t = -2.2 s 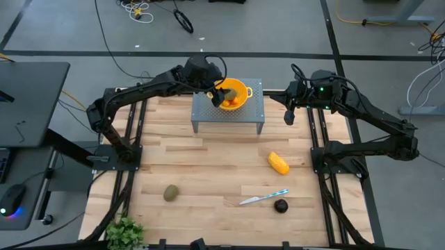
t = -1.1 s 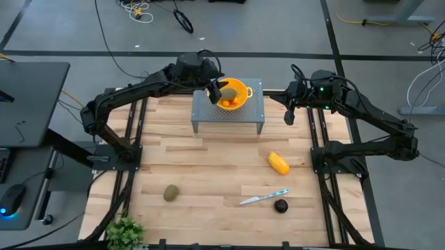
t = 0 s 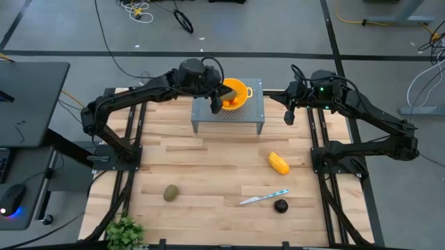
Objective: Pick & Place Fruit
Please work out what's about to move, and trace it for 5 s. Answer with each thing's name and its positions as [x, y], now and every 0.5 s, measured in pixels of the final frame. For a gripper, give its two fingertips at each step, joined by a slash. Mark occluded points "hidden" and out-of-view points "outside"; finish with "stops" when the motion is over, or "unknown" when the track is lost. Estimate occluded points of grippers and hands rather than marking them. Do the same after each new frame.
robot's left gripper: [231, 90]/[231, 90] [235, 102]/[235, 102] [239, 112]/[239, 113] [238, 115]/[238, 115] [239, 125]/[239, 125] [233, 122]/[233, 122] [223, 118]/[223, 118] [222, 128]/[222, 128] [195, 124]/[195, 124] [185, 120]/[185, 120] [185, 120]/[185, 120]
robot's right gripper: [270, 96]/[270, 96] [270, 96]/[270, 96] [270, 95]/[270, 95] [270, 95]/[270, 95] [270, 95]/[270, 95] [270, 94]/[270, 94] [269, 93]/[269, 93] [269, 92]/[269, 92] [269, 92]/[269, 92] [267, 102]/[267, 102] [266, 134]/[266, 134]

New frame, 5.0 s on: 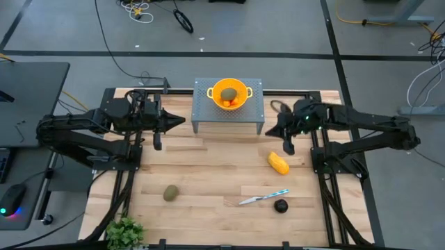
robot's right gripper: [266, 134]/[266, 134] [267, 150]/[267, 150] [269, 155]/[269, 155] [277, 158]/[278, 153] [278, 160]/[280, 149] [275, 163]/[278, 150] [274, 164]/[279, 152] [273, 164]/[280, 153] [273, 166]/[280, 156] [273, 167]/[280, 156] [274, 170]/[280, 160]

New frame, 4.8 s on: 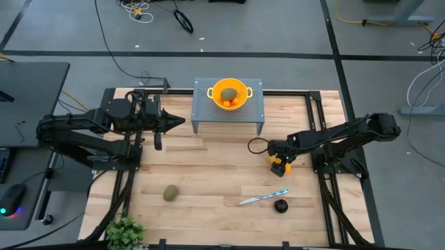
yellow mango: [280, 163] [279, 163] [278, 164] [268, 158] [257, 146] [248, 120] [249, 105] [250, 79] [252, 70] [247, 69] [238, 72]
robot's right gripper: [274, 169]/[280, 158] [274, 169]/[279, 160] [275, 170]/[279, 161] [263, 167]/[265, 157] [254, 155]/[256, 145] [245, 126]/[247, 115] [245, 117]/[248, 106] [243, 88]/[247, 77] [247, 75]/[253, 65] [238, 73]/[242, 61] [231, 76]/[234, 64]

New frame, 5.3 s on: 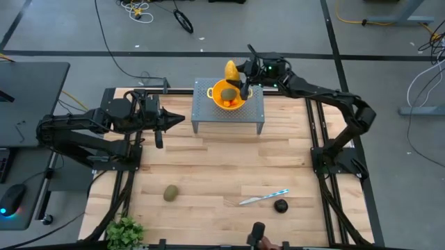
yellow mango: [232, 73] [232, 73] [233, 74] [231, 87] stops
robot's right gripper: [227, 80]/[230, 69] [227, 80]/[231, 69] [228, 81]/[232, 69] [228, 84]/[233, 71] [234, 80]/[239, 66] [238, 86]/[242, 72] [233, 101]/[235, 87] [231, 105]/[233, 93] [246, 94]/[247, 88] [265, 89]/[265, 86] [276, 88]/[276, 87]

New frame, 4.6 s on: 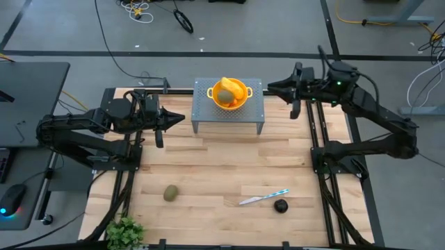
robot's left gripper: [185, 117]/[185, 117] [185, 117]/[185, 117] [185, 117]/[185, 117] [185, 117]/[185, 117] [185, 117]/[185, 118] [185, 120]/[185, 120] [193, 137]/[193, 137] [193, 144]/[193, 145] [183, 164]/[182, 164] [175, 179]/[175, 179] [170, 199]/[170, 199]
robot's right gripper: [268, 88]/[268, 85] [277, 89]/[277, 88] [279, 108]/[279, 107] [290, 121]/[290, 120] [285, 107]/[285, 106] [285, 107]/[285, 106] [285, 109]/[285, 108] [285, 110]/[285, 109] [285, 109]/[285, 108] [284, 109]/[284, 108] [278, 112]/[278, 111]

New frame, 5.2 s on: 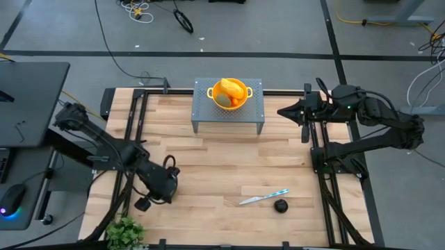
robot's left gripper: [170, 203]/[170, 203] [169, 206]/[168, 206] [171, 203]/[166, 207] [174, 195]/[160, 205] [171, 189]/[155, 198] [175, 190]/[159, 193] [175, 193]/[158, 194] [181, 191]/[165, 190] [178, 196]/[163, 196] [176, 192]/[161, 192] [175, 192]/[162, 192]

